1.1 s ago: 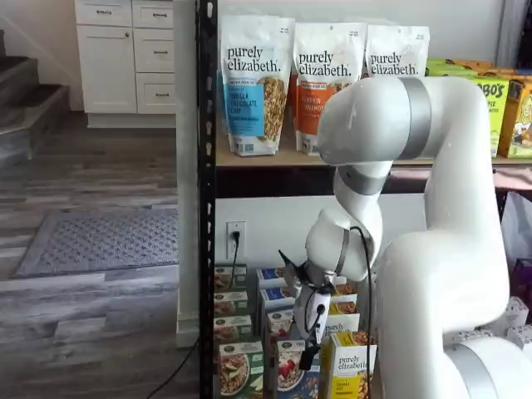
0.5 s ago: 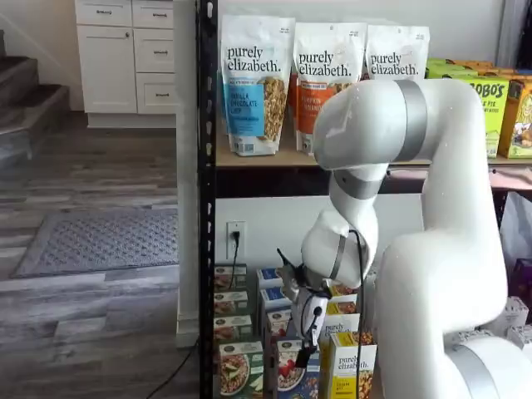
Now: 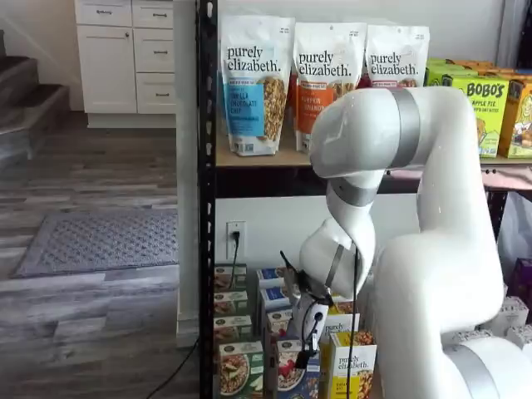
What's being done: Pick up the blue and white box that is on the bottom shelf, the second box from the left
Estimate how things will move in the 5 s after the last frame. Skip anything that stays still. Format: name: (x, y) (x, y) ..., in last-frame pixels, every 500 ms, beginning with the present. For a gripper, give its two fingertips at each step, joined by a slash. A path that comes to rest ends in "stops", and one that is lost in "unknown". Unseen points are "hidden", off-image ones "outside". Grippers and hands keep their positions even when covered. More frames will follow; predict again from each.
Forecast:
robot gripper: (300, 367)/(298, 347) (299, 365)/(298, 346) (299, 362)/(298, 344) (298, 364)/(297, 346) (299, 369)/(297, 350) (301, 373)/(298, 354) (301, 376)/(298, 357) (302, 376)/(299, 361) stops

